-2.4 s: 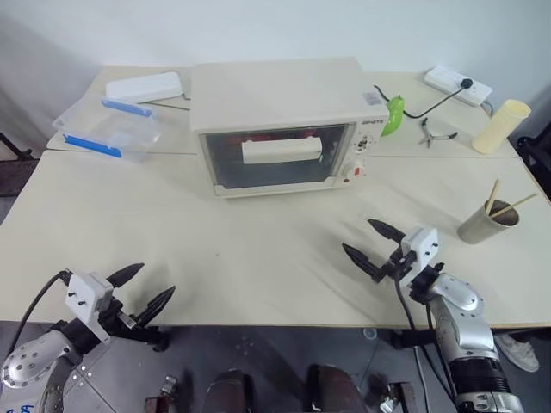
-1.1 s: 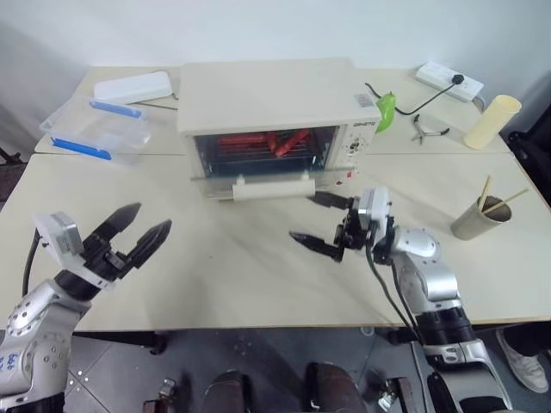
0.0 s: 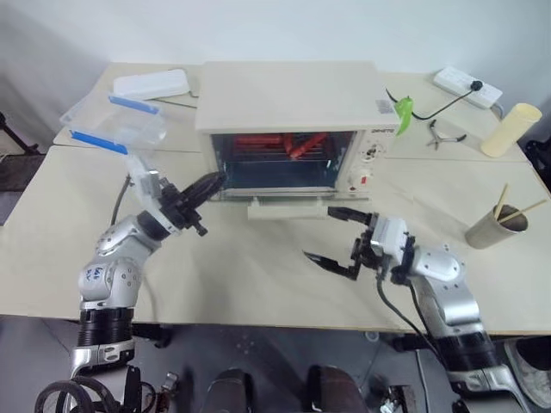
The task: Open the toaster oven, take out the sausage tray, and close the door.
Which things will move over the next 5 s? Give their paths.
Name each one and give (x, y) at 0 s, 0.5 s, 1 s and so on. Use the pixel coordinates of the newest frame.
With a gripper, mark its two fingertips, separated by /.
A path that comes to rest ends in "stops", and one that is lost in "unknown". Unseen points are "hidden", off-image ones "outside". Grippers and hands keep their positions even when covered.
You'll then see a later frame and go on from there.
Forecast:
white toaster oven: (294, 129) (290, 128) (278, 128) (267, 128) (260, 128) (263, 128) (263, 131) (263, 131) (258, 131) (254, 129) (258, 128)
glass oven door with white handle: (284, 203) (278, 220) (272, 226) (266, 229) (261, 231) (261, 230) (266, 241) (268, 237) (263, 238) (256, 233) (257, 231)
metal baking tray: (279, 146) (276, 146) (266, 146) (258, 147) (252, 149) (255, 147) (256, 163) (257, 157) (251, 158) (248, 157) (251, 173)
red sausage: (259, 140) (255, 141) (245, 142) (235, 143) (229, 144) (232, 142) hidden (231, 155) (226, 157) (224, 157) (232, 176)
red sausage: (288, 140) (284, 141) (274, 142) (266, 142) (262, 144) (264, 143) (266, 158) (263, 151) (258, 151) (257, 150) (263, 169)
red sausage: (308, 145) (305, 145) (296, 143) (288, 143) (284, 144) (285, 143) (282, 159) (286, 154) (282, 156) (279, 157) (288, 178)
left gripper: (221, 172)/(226, 176) (217, 202)/(229, 210) (198, 211)/(221, 226) (187, 213)/(216, 233) (190, 185)/(221, 207) (172, 158)/(204, 177) (166, 149)/(196, 169) (166, 155)/(200, 170) (181, 184)/(204, 206) (183, 150)/(207, 170) (187, 153)/(211, 171)
right gripper: (325, 210)/(303, 252) (314, 198)/(306, 230) (281, 160)/(281, 181) (249, 139)/(254, 149) (241, 152)/(243, 157) (242, 155)/(243, 158) (243, 170)/(244, 173) (244, 168)/(244, 170) (238, 169)/(239, 172) (236, 171)/(237, 174) (240, 194)/(241, 197)

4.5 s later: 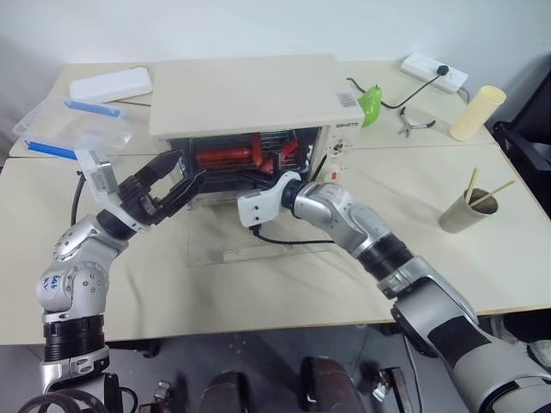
white toaster oven: (254, 129) (258, 128) (280, 127) (282, 127) (280, 128) (283, 129) (283, 130) (289, 130) stops
glass oven door with white handle: (256, 233) (257, 231) (275, 228) (277, 227) (275, 228) (276, 228) (276, 229) (279, 228) (280, 227) (279, 223) (280, 173)
metal baking tray: (248, 157) (251, 173) (277, 183) (283, 188) (277, 201) (271, 210) (268, 206) (191, 247) (110, 251) (103, 234) (128, 237)
red sausage: (224, 157) (232, 176) (254, 187) (268, 207) (264, 222) (259, 232) (258, 232) (191, 274) (118, 280) (103, 263) (125, 267)
red sausage: (257, 150) (263, 169) (287, 174) (297, 176) (292, 190) (284, 197) (282, 191) (214, 225) (126, 232) (106, 224) (135, 225)
red sausage: (279, 157) (288, 178) (316, 182) (325, 186) (320, 193) (313, 198) (313, 191) (238, 220) (135, 221) (114, 210) (147, 211)
left gripper: (183, 150)/(207, 170) (187, 153)/(211, 171) (191, 158)/(213, 176) (193, 194)/(201, 196) (222, 190)/(228, 193) (245, 203)/(247, 206) (236, 204)/(238, 206) (162, 250)/(164, 253) (91, 268)/(95, 270) (87, 255)/(90, 257) (108, 255)/(111, 257)
right gripper: (236, 171)/(237, 174) (240, 194)/(241, 197) (269, 206)/(269, 208) (279, 212)/(280, 214) (276, 224)/(277, 227) (275, 230)/(275, 236) (282, 221)/(283, 244) (334, 225)/(330, 251) (359, 229)/(358, 238) (338, 230)/(338, 232) (348, 163)/(347, 166)

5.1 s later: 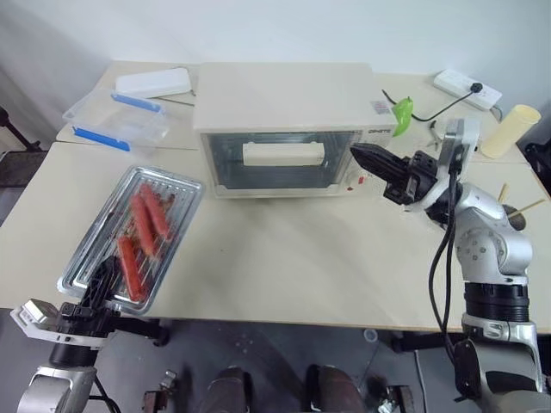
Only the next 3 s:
white toaster oven: (292, 129) (294, 130) (302, 130) (316, 132) (318, 131) (304, 130) (293, 129)
glass oven door with white handle: (281, 161) (283, 161) (290, 161) (303, 163) (305, 163) (291, 162) (282, 161)
metal baking tray: (133, 238) (190, 268) (248, 271) (289, 260) (299, 261) (293, 253) (287, 255)
red sausage: (131, 268) (172, 292) (223, 289) (273, 273) (287, 274) (280, 264) (272, 262)
red sausage: (143, 225) (204, 260) (262, 267) (308, 264) (322, 267) (316, 262) (310, 261)
red sausage: (155, 212) (218, 249) (279, 261) (326, 264) (336, 269) (330, 266) (322, 264)
left gripper: (113, 256)/(116, 257) (164, 271)/(167, 273) (217, 263)/(219, 266) (262, 248)/(263, 251) (278, 244)/(278, 247) (254, 236)/(258, 243) (180, 216)/(198, 239)
right gripper: (351, 146)/(350, 150) (368, 191)/(358, 217) (383, 221)/(367, 262) (393, 226)/(373, 268) (397, 230)/(377, 271) (398, 244)/(381, 286) (395, 241)/(381, 286)

